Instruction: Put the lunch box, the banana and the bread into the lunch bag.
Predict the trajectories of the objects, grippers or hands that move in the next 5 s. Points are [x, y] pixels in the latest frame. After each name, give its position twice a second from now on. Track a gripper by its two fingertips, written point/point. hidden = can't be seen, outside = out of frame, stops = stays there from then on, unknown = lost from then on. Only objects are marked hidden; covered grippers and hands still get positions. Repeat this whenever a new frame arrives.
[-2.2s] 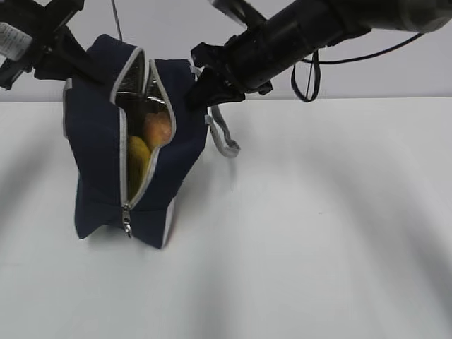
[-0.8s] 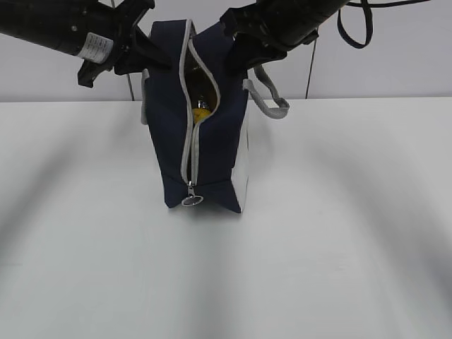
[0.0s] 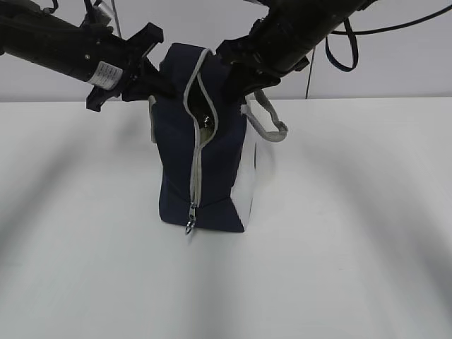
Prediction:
robot's left gripper: [178, 94]/[178, 94] [169, 97]/[178, 85] [127, 79]/[139, 58] [47, 70]/[69, 56] [10, 76]/[33, 60] outside/[13, 134] outside/[13, 154] outside/[13, 156] outside/[13, 153] stops
robot's right gripper: [226, 98]/[227, 98] [230, 97]/[244, 95] [254, 51]/[277, 43] [231, 27]/[260, 15] [272, 127]/[298, 109] [272, 175]/[297, 152] [270, 186]/[295, 162] [261, 192]/[284, 162] [223, 225]/[247, 188] [201, 251]/[227, 218] [200, 275]/[228, 245]

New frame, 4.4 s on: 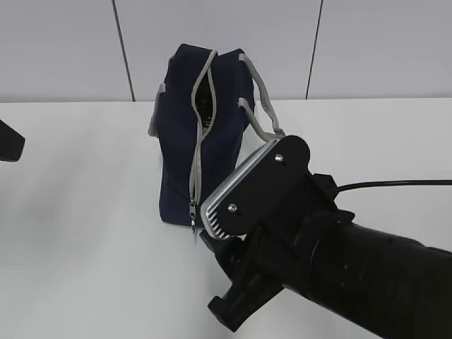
robot's left gripper: outside/[14, 152] outside/[14, 150] outside/[14, 150] outside/[14, 149] outside/[14, 148] outside/[18, 124] outside/[18, 116] stops
robot's right gripper: [207, 242]/[233, 209] [201, 275]/[229, 246] [210, 257]/[237, 230] [210, 262]/[232, 235] [191, 263]/[214, 237] [186, 259]/[204, 240] [182, 245]/[200, 230] [188, 234]/[202, 225] [196, 229]/[196, 229] [201, 237]/[201, 237] [193, 227]/[193, 227]

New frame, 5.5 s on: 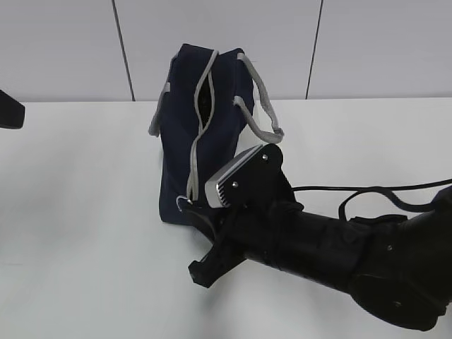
navy and white lunch bag: [206, 138] [205, 137] [204, 136] [202, 133] [201, 131] [201, 130] [205, 126] [207, 125] stops
robot's left gripper: outside/[16, 118] outside/[16, 118] outside/[16, 118] outside/[16, 114] [14, 109]/[35, 98] [71, 107]/[88, 98] [101, 104]/[115, 97] [114, 88]/[126, 80] [134, 91]/[143, 87] [150, 94]/[158, 93] [165, 100]/[175, 100]
robot's right gripper: [186, 215]/[186, 215] [196, 192]/[196, 192] [184, 155]/[184, 155] [191, 114]/[191, 114] [179, 91]/[179, 91] [184, 71]/[184, 71] [193, 60]/[193, 60] [204, 46]/[204, 46] [202, 53]/[202, 53] stops

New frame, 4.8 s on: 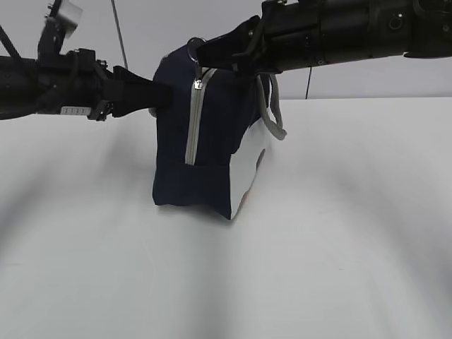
navy and white lunch bag: [208, 127] [209, 128] [209, 128] [209, 129] [207, 131] [204, 138] [200, 144] [197, 149] [193, 154] [190, 158] [189, 160]
robot's left gripper: [164, 96]/[174, 96] [167, 101]/[173, 101] [170, 106]/[170, 106] [172, 108]/[172, 108] [175, 114]/[175, 114] [174, 137]/[174, 137] [169, 153]/[169, 153] [163, 170]/[163, 170] [153, 168]/[153, 168] [145, 182]/[145, 182] [143, 183]/[143, 183]
robot's right gripper: [202, 54]/[202, 54] [202, 54]/[202, 54] [201, 48]/[201, 48] [199, 38]/[199, 38] [200, 20]/[200, 20] [196, 22]/[196, 22] [188, 22]/[188, 22] [189, 33]/[189, 33] [187, 48]/[187, 48] [184, 34]/[184, 34] [186, 44]/[186, 44]

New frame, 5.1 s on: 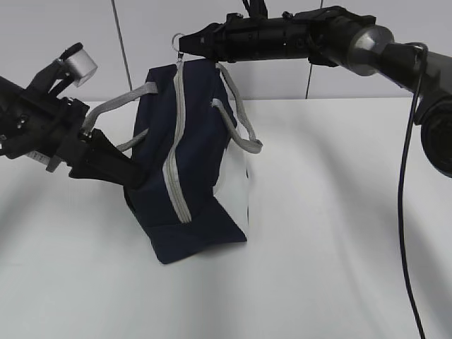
robot's left gripper: [144, 182]/[144, 182] [157, 160]/[159, 160] [162, 120]/[167, 115] [105, 15]/[117, 2] [150, 56]/[163, 44] [157, 67]/[169, 56] [159, 71]/[175, 55] [163, 73]/[178, 59] [169, 73]/[175, 67] [177, 69]/[177, 68] [188, 67]/[189, 66]
robot's right gripper: [186, 44]/[186, 44] [200, 39]/[200, 39] [203, 34]/[203, 34] [203, 33]/[203, 33] [203, 35]/[203, 35] [203, 36]/[203, 36] [204, 36]/[204, 36] [204, 37]/[204, 37] [204, 37]/[204, 37] [203, 33]/[203, 33] [207, 41]/[207, 41]

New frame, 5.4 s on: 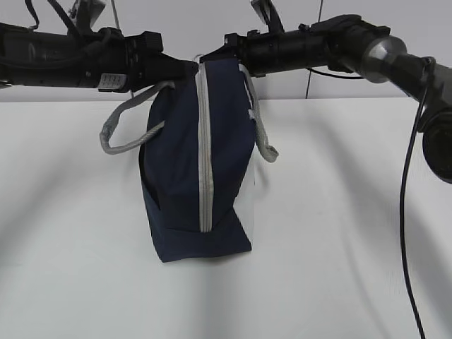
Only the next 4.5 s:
robot's left gripper: [188, 69]/[188, 69] [180, 67]/[180, 67] [179, 68]/[180, 68] [180, 67]/[181, 67] [177, 64]/[192, 51] [143, 40]/[158, 23] [93, 49]/[113, 38] outside/[21, 57] outside outside
robot's right gripper: [207, 65]/[207, 65] [207, 76]/[207, 76] [211, 91]/[211, 91] [216, 96]/[216, 96] [223, 91]/[236, 100] [222, 23]/[238, 34] outside/[250, 8] [245, 1]/[273, 5] [242, 52]/[276, 37] [274, 136]/[304, 118]

